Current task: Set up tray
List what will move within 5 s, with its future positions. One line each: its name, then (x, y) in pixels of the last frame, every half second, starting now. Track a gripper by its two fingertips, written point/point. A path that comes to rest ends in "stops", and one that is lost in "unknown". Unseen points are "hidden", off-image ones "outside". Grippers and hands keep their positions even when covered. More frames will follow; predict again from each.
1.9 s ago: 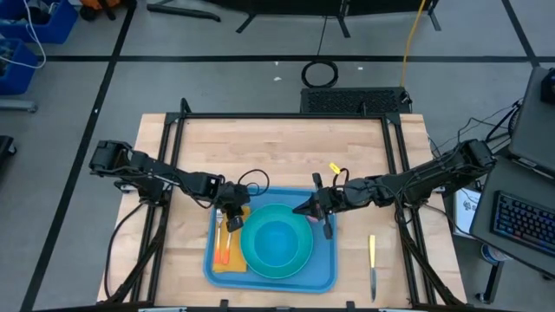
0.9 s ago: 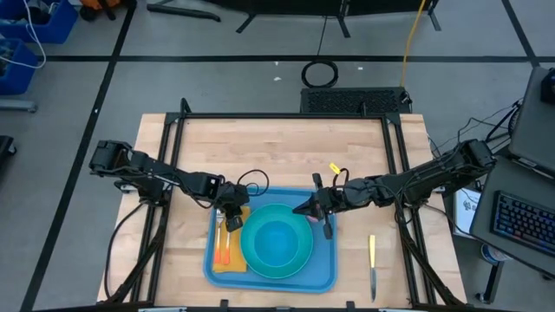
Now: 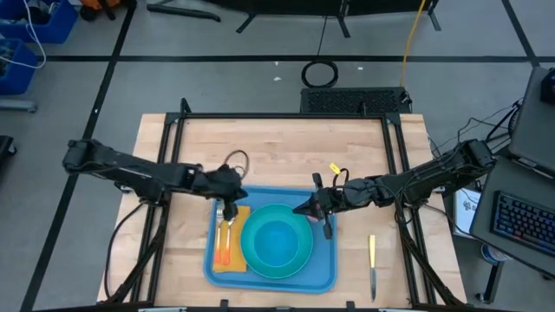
robot's left gripper: (248, 194)/(249, 195) (248, 200)/(248, 202) (246, 239)/(246, 240) (248, 251)/(248, 252) (246, 255)/(246, 255) (246, 255)/(246, 256) (246, 254)/(246, 257) (248, 252)/(247, 254) (250, 247)/(250, 250) stops
robot's right gripper: (292, 211)/(292, 211) (293, 206)/(293, 206) (295, 208)/(294, 207) (303, 236)/(298, 226) (314, 235)/(312, 227) (326, 242)/(325, 233) (330, 244)/(331, 238) (350, 242)/(354, 238) (369, 255)/(374, 252) (372, 258)/(379, 254) (374, 260)/(381, 256)

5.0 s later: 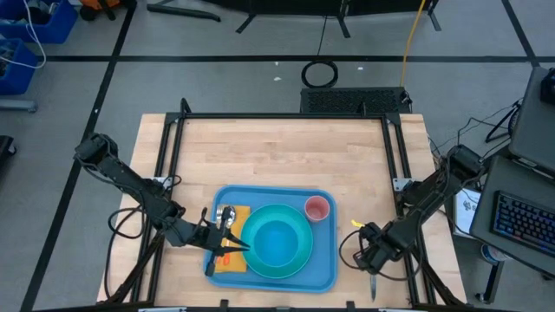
knife with pale yellow handle: (373, 268) (373, 268) (374, 269) (380, 269) (379, 263) (372, 250) (360, 234) (343, 221) (323, 210) (308, 201) (297, 196)
robot's left gripper: (250, 247)/(250, 250) (250, 247)/(250, 250) (250, 247)/(250, 250) (250, 247)/(249, 250) (250, 247)/(249, 250) (250, 247)/(249, 250) (250, 247)/(249, 250) (253, 242)/(252, 245) (259, 230)/(259, 232) (263, 214)/(263, 217) (264, 206)/(265, 217)
robot's right gripper: (374, 260)/(381, 256) (372, 259)/(379, 256) (370, 261)/(377, 258) (374, 258)/(376, 257) (373, 254)/(375, 253) (368, 249)/(370, 247) (350, 237)/(351, 235) (332, 222)/(332, 220) (318, 211)/(318, 208) (304, 205)/(303, 203) (293, 201)/(293, 199)

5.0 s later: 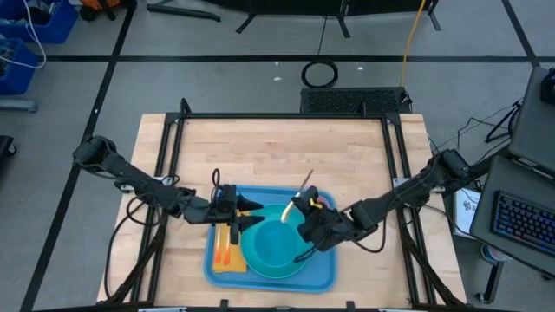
knife with pale yellow handle: (297, 196) (293, 189) (289, 189) (285, 188) (285, 188) (286, 188) (287, 188) (290, 188) (292, 192) stops
robot's left gripper: (264, 206)/(265, 217) (269, 202)/(271, 214) (272, 205)/(273, 216) (272, 205)/(274, 216) (273, 203)/(275, 214) (272, 201)/(275, 212) (272, 203)/(274, 210) (271, 204)/(273, 208) (270, 205)/(271, 208) (273, 199)/(275, 207) (273, 206)/(273, 207)
robot's right gripper: (293, 201)/(293, 199) (289, 194)/(288, 193) (284, 194)/(284, 192) (281, 194)/(280, 192) stops

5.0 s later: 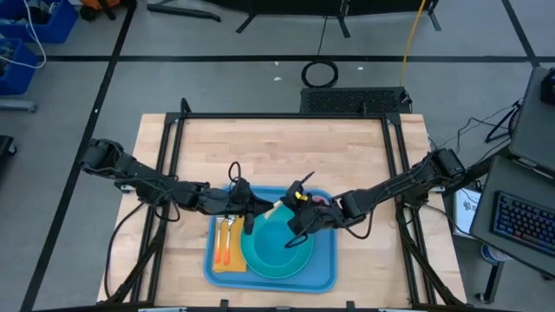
knife with pale yellow handle: (290, 194) (290, 193) (292, 195) (289, 197) (277, 198) (264, 200) stops
robot's left gripper: (273, 206)/(273, 207) (272, 208)/(273, 215) (271, 205)/(273, 214) (268, 203)/(271, 211) (269, 203)/(272, 212) (255, 194)/(258, 203) (245, 185)/(246, 195) (248, 181)/(247, 191) (253, 183)/(251, 193) stops
robot's right gripper: (282, 198)/(281, 196) (282, 197)/(282, 195) (283, 198)/(282, 197) (283, 201)/(283, 201) (280, 194)/(280, 194) (278, 177)/(278, 177) (280, 187)/(280, 184) (282, 191)/(282, 182) stops

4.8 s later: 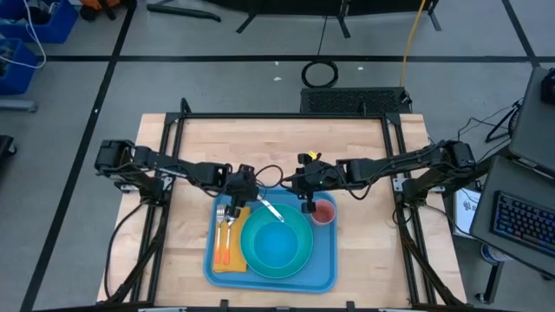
knife with pale yellow handle: (262, 200) (260, 200) (261, 197) (262, 197) (262, 196) (263, 197) (264, 199) (263, 195) (259, 185) (251, 184) (244, 188)
robot's left gripper: (254, 189)/(251, 199) (254, 188)/(251, 198) (255, 191)/(254, 196) (252, 191)/(251, 195) (249, 196)/(247, 204) (253, 194)/(251, 203) (252, 198)/(251, 203) (253, 195)/(252, 198) (249, 183)/(249, 186) (243, 189)/(244, 192) (236, 196)/(238, 199)

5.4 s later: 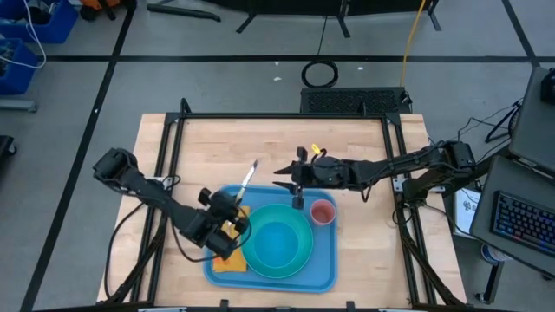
knife with pale yellow handle: (244, 186) (248, 185) (252, 185) (253, 185) (253, 185) (254, 185) (256, 186) (257, 193) (257, 205) (247, 213) (245, 220)
robot's left gripper: (238, 195)/(241, 198) (245, 189)/(248, 191) (250, 188)/(253, 190) (251, 188)/(253, 190) (251, 187)/(254, 190) (251, 187)/(254, 190) (250, 187)/(256, 192) (248, 191)/(251, 194) (237, 191)/(238, 192) (231, 185)/(232, 186) (227, 179)/(229, 181)
robot's right gripper: (273, 181)/(274, 173) (267, 176)/(268, 168) (267, 168)/(268, 160) (267, 161)/(268, 153) (267, 158)/(268, 153) (267, 158)/(267, 158) (267, 161)/(267, 161) (267, 167)/(267, 167) (261, 181)/(261, 181) (249, 187)/(249, 187) (243, 198)/(243, 198)

